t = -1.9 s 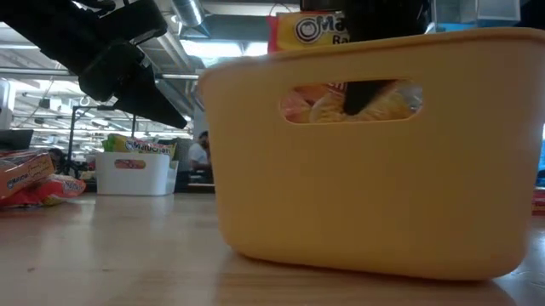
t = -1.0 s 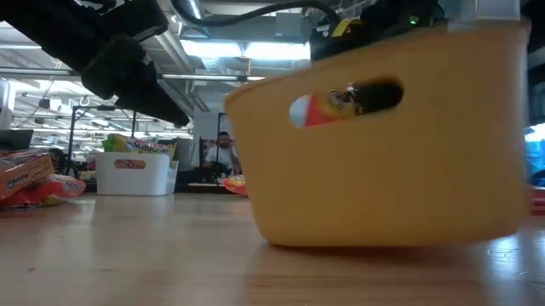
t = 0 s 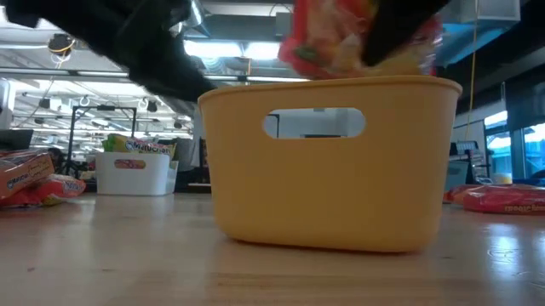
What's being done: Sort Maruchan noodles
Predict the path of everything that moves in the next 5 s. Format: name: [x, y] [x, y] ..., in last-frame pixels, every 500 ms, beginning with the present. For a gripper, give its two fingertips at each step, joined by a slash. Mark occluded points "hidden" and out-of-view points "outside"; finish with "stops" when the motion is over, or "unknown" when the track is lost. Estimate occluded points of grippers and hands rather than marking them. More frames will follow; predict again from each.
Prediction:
yellow plastic basket: [328, 164] [322, 164] [316, 164] [325, 164] [356, 164] [384, 165] [390, 167] [386, 167] [382, 167] [376, 168] [375, 168]
red and yellow Maruchan packet: [359, 30] [369, 31] [379, 32] [378, 45] [362, 77] [349, 113] [344, 152] [334, 161] [328, 163] [323, 165] [321, 167]
left gripper: [216, 104]/[221, 96] [244, 123]/[243, 118] [271, 143]/[265, 140] [286, 154]/[277, 153] [281, 154]/[274, 151] [280, 155]/[274, 152] [281, 157]/[275, 155] [278, 148]/[269, 144] [278, 122]/[273, 116] [255, 102]/[260, 96] [235, 108]/[239, 103]
right gripper: [368, 65]/[375, 56] [375, 63]/[381, 55] [382, 62]/[388, 54] [384, 74]/[390, 67] [379, 106]/[384, 100] [374, 142]/[379, 136] [367, 175]/[372, 170] [360, 180]/[367, 175] [358, 175]/[369, 172] [359, 151]/[373, 148] [372, 100]/[379, 94]

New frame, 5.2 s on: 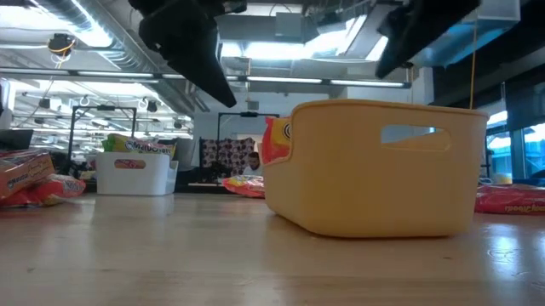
red and yellow Maruchan packet: [254, 186] [254, 186] [254, 186] [254, 186] [254, 186] [254, 186] [254, 186] [254, 186] [256, 185] [260, 183] [263, 168]
left gripper: [231, 106]/[235, 102] [225, 134]/[230, 130] [230, 146]/[236, 142] [240, 151]/[245, 146] [238, 165]/[243, 161] [242, 151]/[237, 150] [246, 145]/[233, 146] [252, 171]/[229, 172] [256, 176]/[238, 177] [261, 176]/[251, 177] [266, 151]/[259, 152]
right gripper: [378, 77]/[381, 68] [427, 119]/[436, 118] [442, 135]/[453, 137] [432, 132]/[442, 134] [410, 121]/[419, 122] [379, 119]/[387, 121] [355, 119]/[362, 121] [357, 127]/[364, 129] [355, 130]/[362, 132] [352, 132]/[358, 133] [346, 127]/[354, 129]

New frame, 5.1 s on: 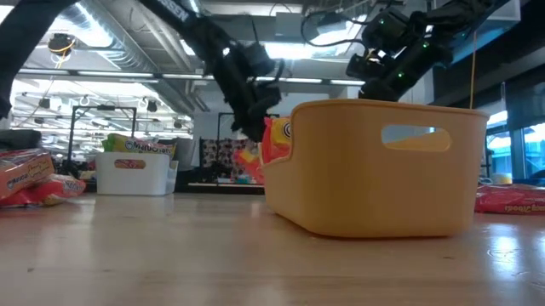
red and yellow Maruchan packet: [263, 164] [277, 143] [284, 136] [292, 128] [301, 122] [302, 122] [311, 117] [328, 100] [347, 77] [353, 64] [352, 59]
left gripper: [267, 145]/[260, 145] [283, 124]/[276, 125] [290, 119]/[283, 121] [298, 115]/[290, 116] [307, 110]/[300, 111] [307, 110]/[300, 111] [304, 92]/[295, 95] [295, 59]/[282, 67] [302, 44]/[278, 57] [314, 37]/[277, 54] [328, 37]/[277, 57]
right gripper: [345, 126]/[353, 128] [317, 119]/[332, 128] [323, 119]/[337, 128] [329, 119]/[342, 129] [324, 122]/[337, 133] [322, 123]/[329, 133] [328, 121]/[332, 126] [342, 103]/[343, 109] [357, 80]/[355, 86] [362, 68]/[358, 74] [360, 63]/[356, 70]

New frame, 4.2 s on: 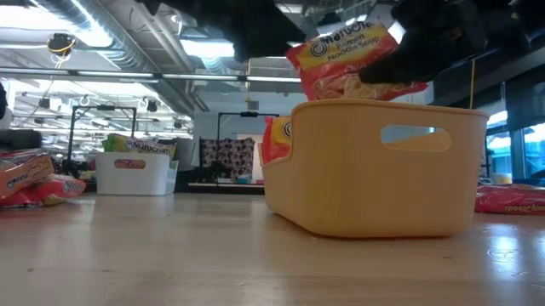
red and yellow Maruchan packet: [354, 68] [353, 62] [351, 56] [350, 52] [349, 52] [338, 79] [329, 109] [334, 126] [329, 154] [332, 157] [334, 160]
left gripper: [305, 37]/[277, 53] [320, 37]/[277, 55] [334, 37]/[277, 58] [345, 39]/[279, 62] [343, 44]/[279, 65] [333, 70]/[292, 78] [327, 97]/[307, 94] [331, 113]/[314, 110] [309, 144]/[300, 138] [293, 119]/[287, 113] [268, 94]/[263, 90]
right gripper: [363, 71]/[359, 77] [361, 66]/[357, 72] [359, 61]/[355, 68] [358, 56]/[355, 62] [367, 50]/[363, 56] [377, 67]/[383, 60] [384, 85]/[399, 65] [383, 87]/[397, 66] [376, 97]/[391, 73] stops

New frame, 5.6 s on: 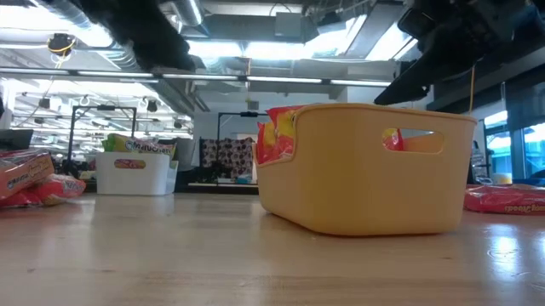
red and yellow Maruchan packet: [36, 190] [36, 190] [36, 190] [36, 190] [36, 190] [36, 190] [36, 190] [36, 190] [56, 192] [104, 194] [132, 194]
orange Saucy Noods packet: [20, 173] [20, 173] [20, 173] [20, 173] [19, 174] [18, 174] [16, 173] [15, 173] [21, 174] [29, 185] [32, 192]
left gripper: [195, 69]/[188, 68] [159, 93]/[156, 89] [155, 110]/[152, 107] [114, 146]/[116, 143] [78, 155]/[81, 151] [43, 156]/[47, 154] [44, 150]/[48, 147] [30, 159]/[34, 156] [56, 179]/[61, 177] [129, 182]/[134, 179] [180, 162]/[185, 155]
right gripper: [375, 101]/[392, 87] [416, 117]/[422, 117] [447, 155]/[454, 155] [424, 155]/[431, 155] [418, 155]/[426, 156] [417, 155]/[425, 156] [417, 155]/[425, 156] [417, 155]/[425, 156] [415, 154]/[423, 155] [407, 149]/[415, 151] [372, 123]/[380, 125]

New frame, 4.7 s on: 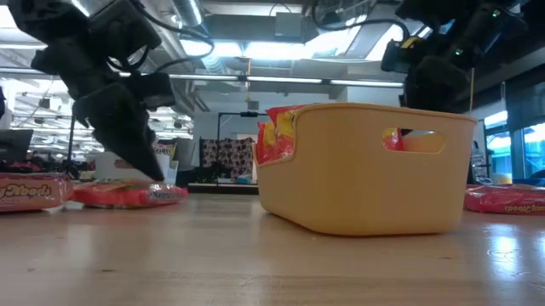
red and yellow Maruchan packet: [127, 194] [136, 194] [138, 194] [138, 194] [141, 194] [150, 191] [162, 186] [185, 146] [213, 76] [268, 33] [337, 57]
left gripper: [159, 181]/[163, 178] [194, 150]/[199, 139] [144, 154]/[154, 144] [109, 178]/[92, 182] [125, 182]/[99, 194] [142, 178]/[120, 188] [152, 171]/[138, 178] [177, 118]/[163, 126] [206, 46]/[190, 55] outside [315, 21]/[299, 27]
right gripper: [402, 146]/[410, 148] [352, 108]/[359, 110] [308, 102]/[313, 91] [251, 104]/[256, 109] [229, 109]/[234, 116] [227, 108]/[234, 114] [234, 103]/[240, 109] [285, 75]/[290, 81] [346, 84]/[350, 88] [366, 96]/[370, 99] [370, 100]/[374, 103]

